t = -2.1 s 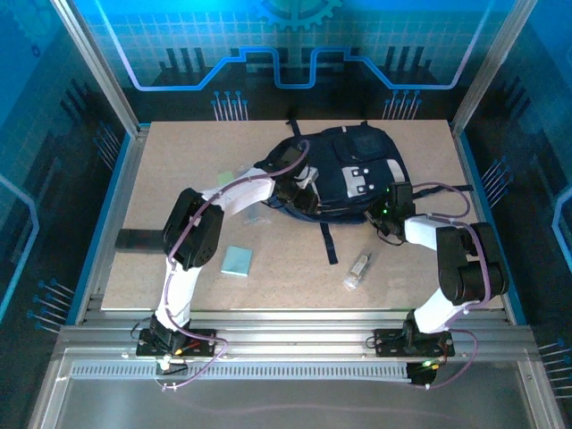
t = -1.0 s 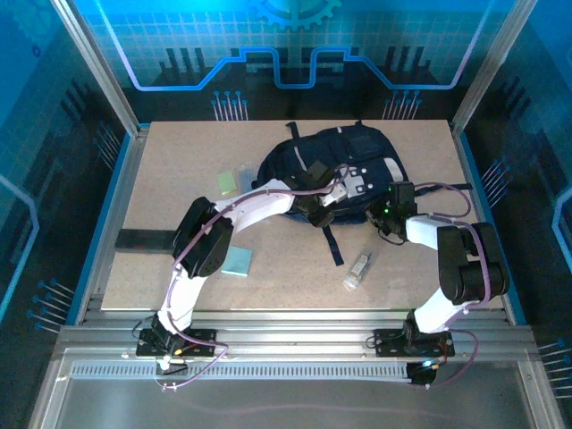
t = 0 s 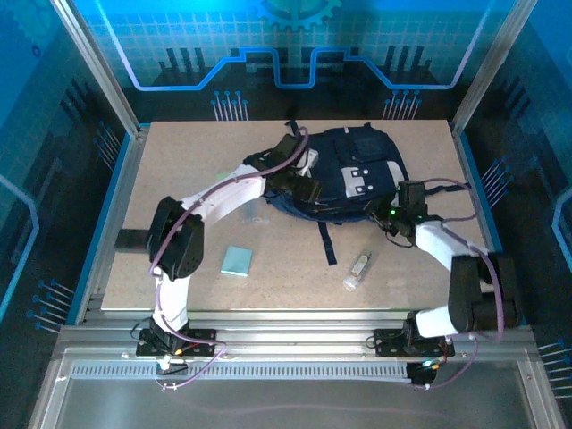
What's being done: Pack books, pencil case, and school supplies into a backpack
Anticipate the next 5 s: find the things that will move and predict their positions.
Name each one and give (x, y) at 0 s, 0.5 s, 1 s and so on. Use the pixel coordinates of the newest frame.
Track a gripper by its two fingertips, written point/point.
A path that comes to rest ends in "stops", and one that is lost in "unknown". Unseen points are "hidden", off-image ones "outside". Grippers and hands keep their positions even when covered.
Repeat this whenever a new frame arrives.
left gripper: (320, 191)/(316, 201) (309, 187)/(308, 198) (290, 195)/(290, 201) (290, 195)/(289, 201) (289, 194)/(288, 201) (295, 193)/(294, 201) (325, 199)/(319, 209) (317, 209)/(314, 213) (310, 205)/(308, 209) (299, 196)/(296, 200) (301, 187)/(299, 191)
right gripper: (366, 208)/(371, 218) (333, 194)/(336, 205) (301, 201)/(305, 213) (299, 204)/(303, 213) (309, 204)/(314, 216) (332, 197)/(338, 211) (351, 198)/(366, 215) (351, 195)/(366, 213) (351, 194)/(366, 213) (352, 193)/(366, 212) (355, 188)/(371, 207)

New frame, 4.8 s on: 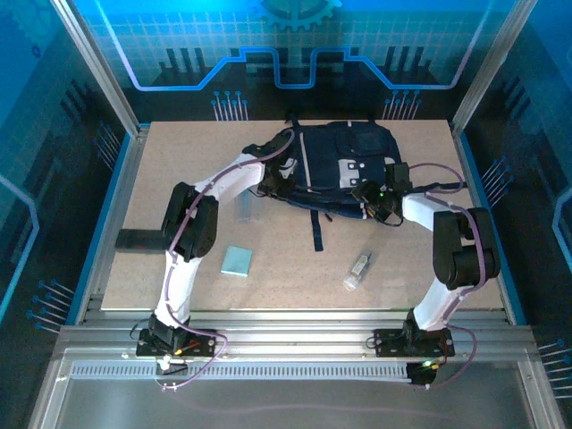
navy blue backpack: (331, 170) (339, 165) (349, 169) (353, 171) (353, 171) stops
left gripper: (291, 190)/(290, 194) (316, 183)/(314, 188) (332, 189)/(330, 196) (338, 193)/(336, 200) (319, 185)/(317, 192) (293, 176)/(292, 184) (306, 181)/(304, 190) (337, 187)/(332, 198) (334, 193)/(331, 199) (325, 193)/(322, 196) (308, 186)/(306, 189)
right gripper: (352, 192)/(366, 212) (360, 181)/(377, 200) (349, 187)/(360, 202) (344, 190)/(349, 200) (348, 192)/(351, 198) (355, 192)/(358, 196) (357, 188)/(359, 191) (351, 188)/(353, 191) stops

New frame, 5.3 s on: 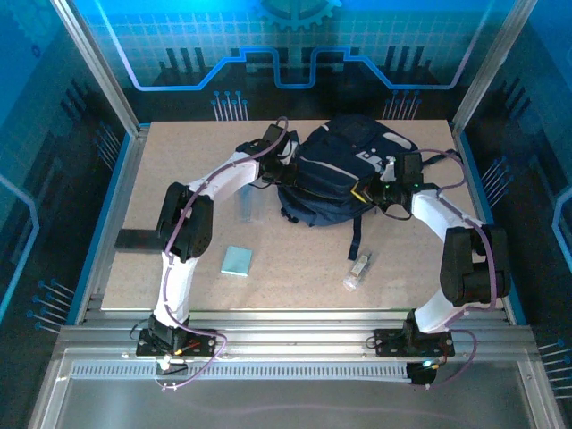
left gripper: (296, 181)/(294, 184) (302, 187)/(300, 192) (308, 194)/(307, 200) (307, 204)/(306, 209) (322, 212)/(321, 217) (334, 220)/(333, 225) (334, 218)/(333, 224) (333, 215)/(332, 223) (329, 181)/(326, 189) (337, 187)/(334, 195) (339, 187)/(336, 194)
right gripper: (351, 190)/(354, 194) (352, 187)/(360, 195) (353, 184)/(365, 196) (337, 188)/(350, 204) (339, 196)/(353, 213) (344, 197)/(358, 214) (351, 192)/(360, 202) (357, 186)/(360, 189) (357, 166)/(360, 170) (356, 160)/(359, 164) (357, 159)/(360, 163)

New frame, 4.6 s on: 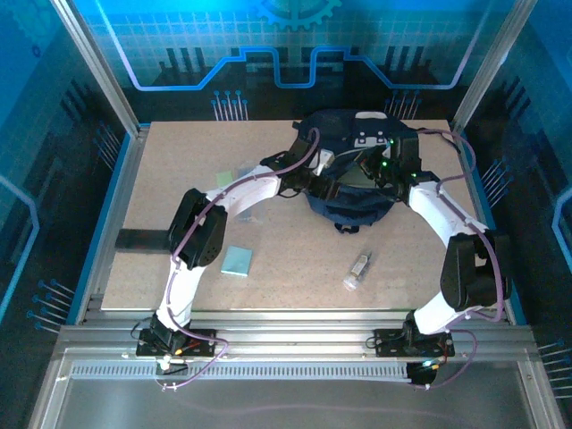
left gripper: (339, 189)/(335, 197) (339, 186)/(336, 193) (337, 184)/(335, 190) (330, 181)/(327, 187) (329, 180)/(326, 188) (333, 184)/(331, 192) (338, 181)/(339, 188) (341, 179)/(343, 185) (341, 182)/(341, 188) (334, 184)/(332, 190) (321, 185)/(318, 190)

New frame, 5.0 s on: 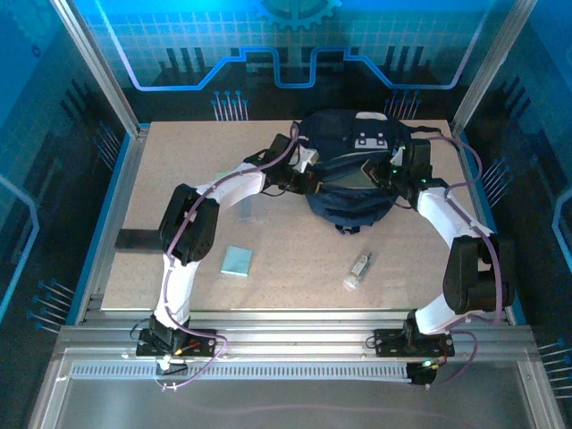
navy blue backpack: (353, 167) (353, 169) (355, 172) (360, 176) (360, 176) (353, 175) (343, 176) (337, 175) stops
left gripper: (321, 185)/(318, 190) (317, 185)/(315, 190) (321, 189)/(319, 194) (337, 196)/(334, 202) (335, 196)/(332, 201) (321, 186)/(319, 192) (303, 171)/(302, 178) (289, 177)/(289, 184) (252, 182)/(254, 189) (240, 183)/(243, 190) (237, 184)/(239, 190)
right gripper: (361, 167)/(364, 171) (364, 164)/(367, 168) (363, 165)/(369, 174) (351, 183)/(361, 200) (345, 188)/(358, 197) (335, 182)/(346, 185) (320, 173)/(324, 177) (309, 190)/(329, 199) (274, 211)/(298, 215) (257, 210)/(280, 216) (247, 203)/(269, 215)

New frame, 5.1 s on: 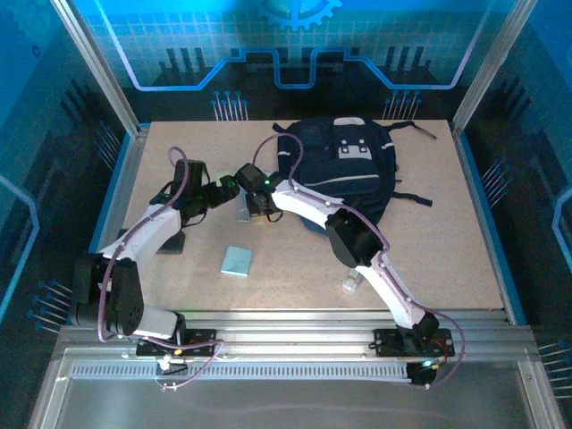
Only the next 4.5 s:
clear packet with blue rulers: (249, 194) (260, 209) (270, 224) (275, 229) (276, 224) (324, 200) (366, 183) (381, 193) (396, 203) (408, 211)
left gripper: (236, 184)/(239, 190) (237, 182)/(239, 188) (237, 180)/(240, 187) (237, 179)/(240, 186) (236, 180)/(239, 187) (281, 181)/(279, 191) (318, 182)/(314, 194) (328, 183)/(322, 194) (337, 183)/(330, 193) (345, 183)/(336, 193)
right gripper: (245, 201)/(266, 214) (250, 216)/(276, 222) (255, 232)/(286, 229) (263, 235)/(284, 232) (271, 231)/(277, 230) (320, 206)/(325, 208) (363, 188)/(366, 192) (378, 197)/(380, 201) (392, 206)/(395, 210) (404, 213)/(407, 217)

